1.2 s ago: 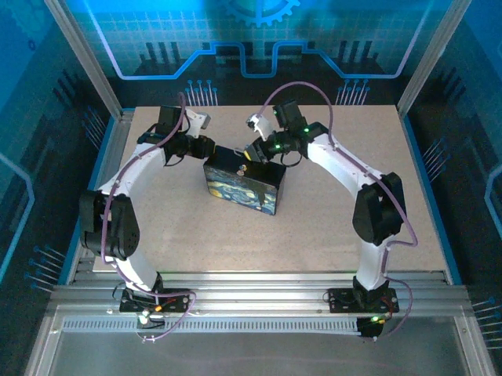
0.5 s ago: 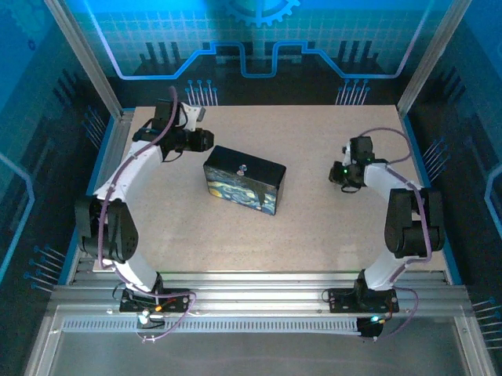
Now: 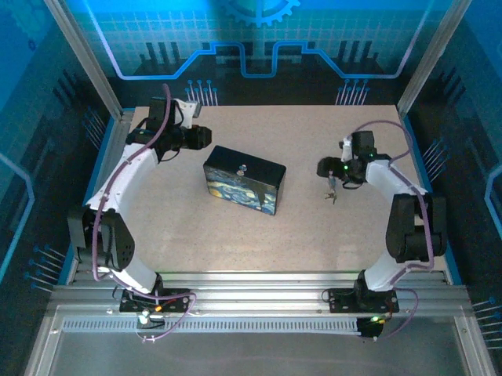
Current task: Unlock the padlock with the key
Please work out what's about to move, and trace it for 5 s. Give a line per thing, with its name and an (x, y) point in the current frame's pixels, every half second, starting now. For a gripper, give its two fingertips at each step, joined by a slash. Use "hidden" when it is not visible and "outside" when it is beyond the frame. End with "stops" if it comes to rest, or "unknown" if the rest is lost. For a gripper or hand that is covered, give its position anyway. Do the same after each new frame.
Starry Night patterned lock box: (245, 180) (245, 180) (245, 180) (246, 179) (250, 172) (253, 165) (256, 162) (259, 161) (251, 161) (241, 166) (237, 169)
robot's left gripper: (202, 135)/(210, 136) (208, 132)/(217, 133) (207, 134)/(216, 135) (207, 135)/(216, 136) (206, 136)/(215, 137) (221, 150)/(229, 150) (226, 163)/(234, 161) (230, 159)/(237, 158) (223, 155)/(231, 154) (219, 153)/(227, 151) (203, 151)/(216, 148)
robot's right gripper: (321, 171)/(342, 175) (264, 167)/(275, 146) (257, 180)/(267, 155) (258, 187)/(266, 164) (260, 177)/(272, 165) (263, 162)/(276, 169) (263, 161)/(280, 170) (269, 165)/(289, 169) (258, 169)/(278, 171) (247, 183)/(266, 183) (252, 177)/(271, 178)

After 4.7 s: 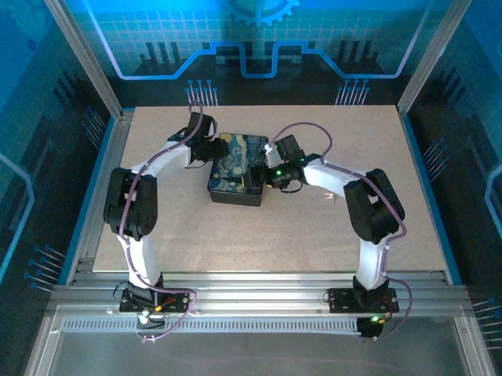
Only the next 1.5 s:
robot's left gripper: (217, 153)/(225, 151) (180, 155)/(204, 147) (158, 186)/(185, 184) (162, 179)/(188, 177)
robot's right gripper: (244, 183)/(263, 184) (281, 169)/(300, 171) (319, 174)/(345, 172) (326, 182)/(353, 179)

